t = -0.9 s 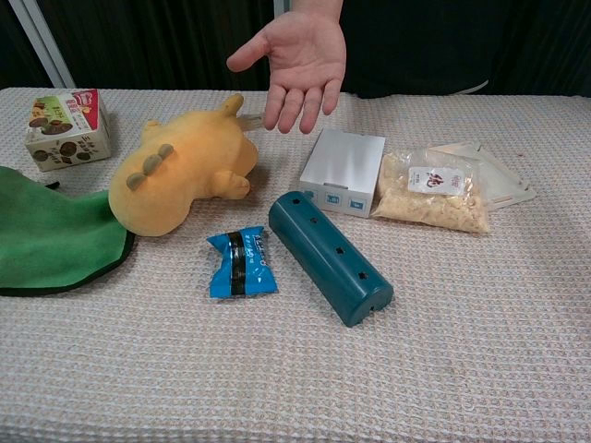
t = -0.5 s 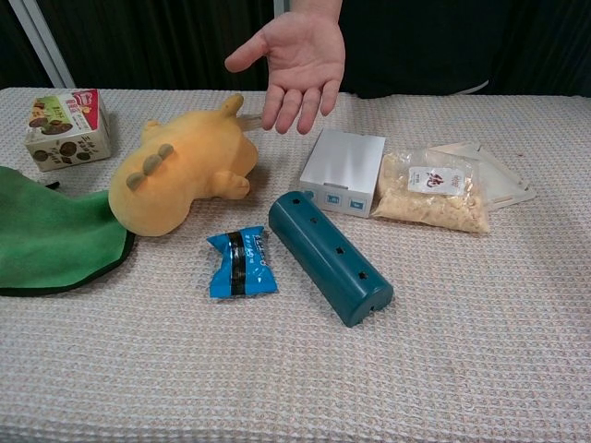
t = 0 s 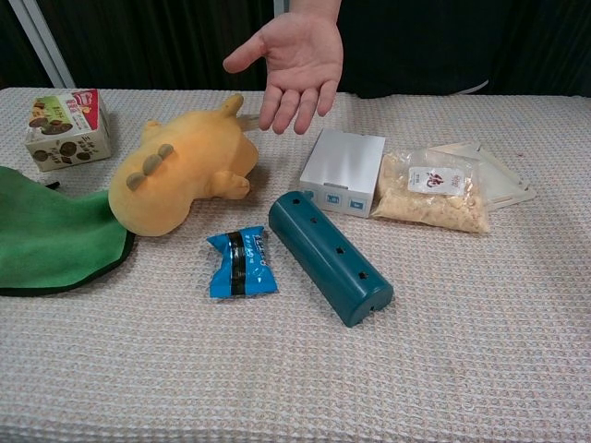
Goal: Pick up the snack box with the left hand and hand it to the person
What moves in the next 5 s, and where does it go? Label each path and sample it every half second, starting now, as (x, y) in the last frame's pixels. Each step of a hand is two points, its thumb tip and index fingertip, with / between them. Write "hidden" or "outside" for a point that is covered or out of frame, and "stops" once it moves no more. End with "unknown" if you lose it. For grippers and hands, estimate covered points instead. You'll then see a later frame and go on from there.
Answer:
printed cookie snack box: (68, 128) (68, 128) (68, 128) (68, 128) (68, 128) (92, 130) (95, 130) (85, 124) (58, 35) (117, 7) (224, 28)
silver and black robot hand: outside (0, 72)/(28, 15) (18, 126)/(42, 61) (0, 122)/(42, 59) (21, 142)/(90, 88) (58, 148)/(132, 99) (60, 151)/(136, 104) (58, 140)/(124, 95) (25, 56)/(87, 18) (93, 39)/(149, 0) (193, 64)/(257, 0)
human hand: (226, 66)/(263, 128) (226, 69)/(263, 129) (223, 68)/(259, 128) (222, 68)/(256, 128) (220, 69)/(253, 129) (230, 82)/(240, 116) (237, 75)/(244, 108) (236, 72)/(249, 113) (238, 73)/(254, 116) (225, 73)/(243, 114) (217, 72)/(232, 111)

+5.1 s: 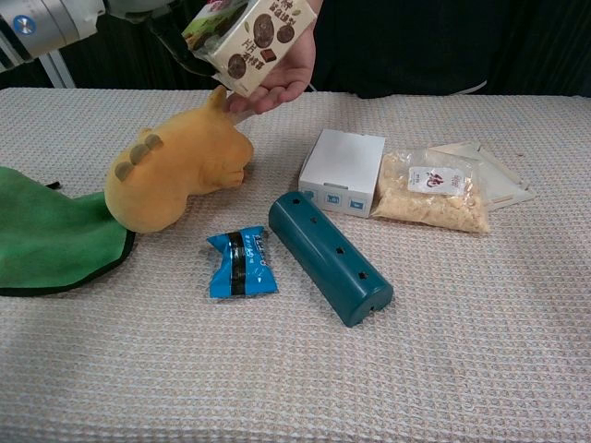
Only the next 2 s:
printed cookie snack box: (248, 36) (261, 66) (269, 51) (273, 49) (273, 48)
silver and black robot hand: (213, 72)/(282, 0) (227, 98)/(306, 9) (223, 84)/(297, 0) outside outside
human hand: (216, 72)/(230, 110) (214, 80)/(231, 120) (211, 65)/(229, 104) (209, 65)/(234, 100) (207, 63)/(235, 98)

